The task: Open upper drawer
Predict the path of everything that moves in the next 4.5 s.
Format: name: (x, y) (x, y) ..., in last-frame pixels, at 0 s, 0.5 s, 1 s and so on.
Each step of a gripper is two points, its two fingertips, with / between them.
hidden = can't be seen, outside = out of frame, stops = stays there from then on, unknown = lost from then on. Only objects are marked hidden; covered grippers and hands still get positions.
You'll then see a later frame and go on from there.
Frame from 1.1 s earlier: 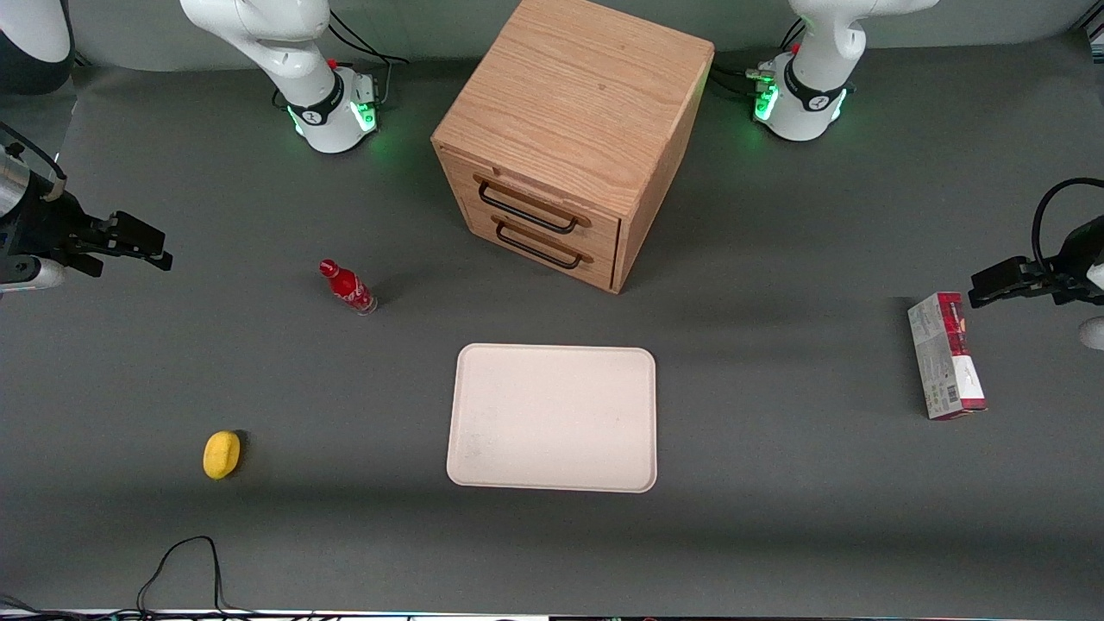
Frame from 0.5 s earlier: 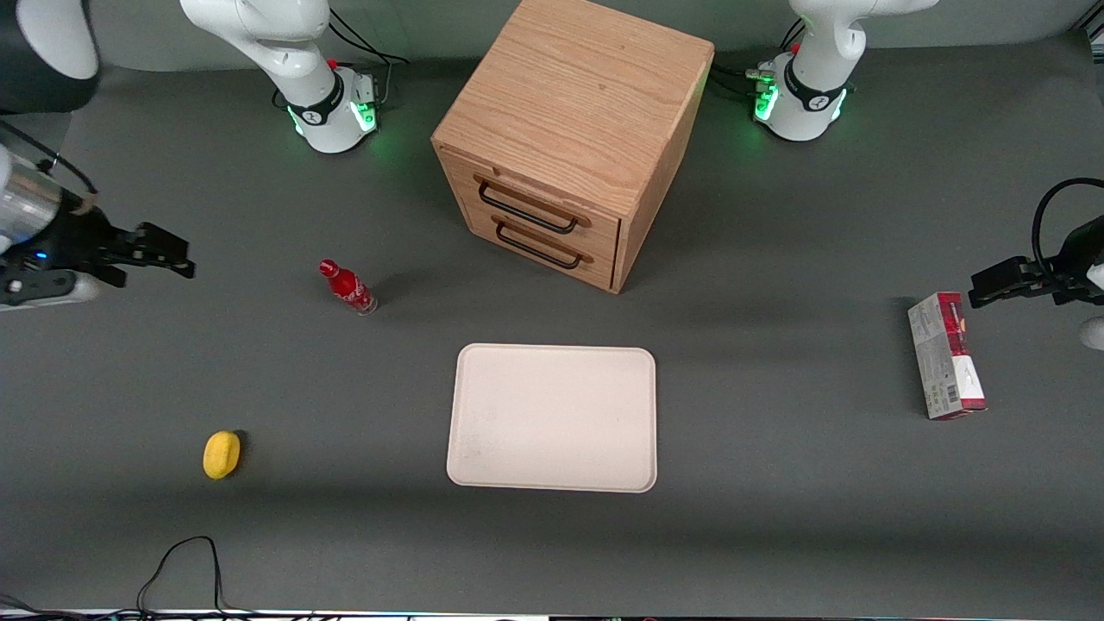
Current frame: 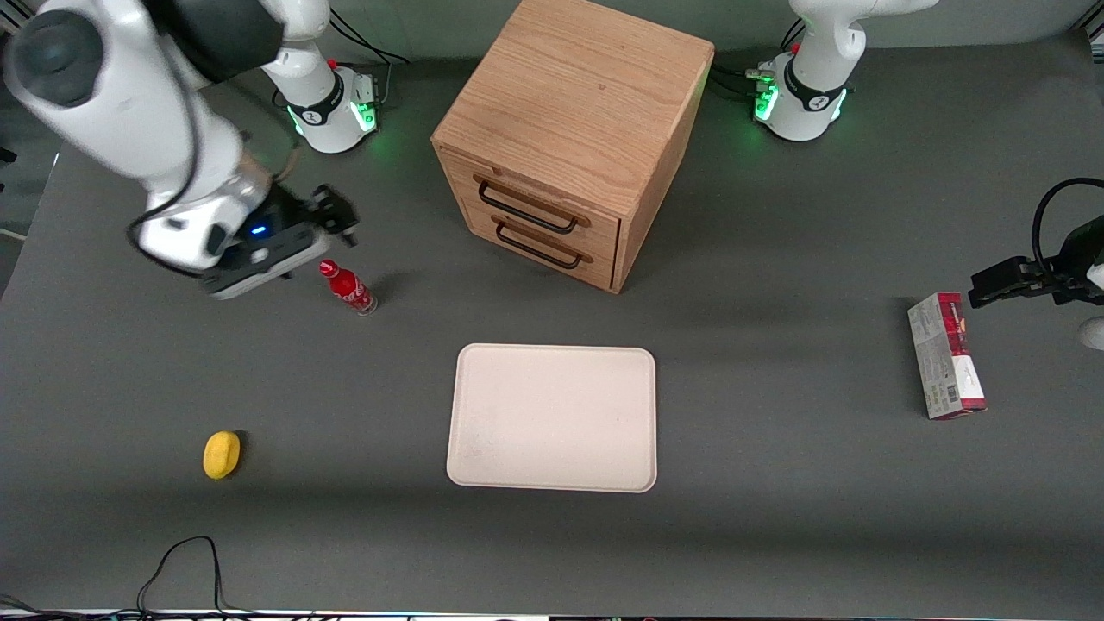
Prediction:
upper wooden drawer with black handle: (545, 176) (545, 176) (545, 176) (545, 176) (542, 181) (529, 210) (510, 248) (492, 276) stops
gripper: (290, 272)/(350, 242) (420, 236)/(463, 189) (482, 239)/(513, 188) (494, 245)/(521, 197) (496, 261)/(522, 214) (484, 295)/(511, 247) (432, 360)/(462, 311) (392, 404)/(427, 355) (325, 413)/(371, 362) (156, 337)/(218, 312)

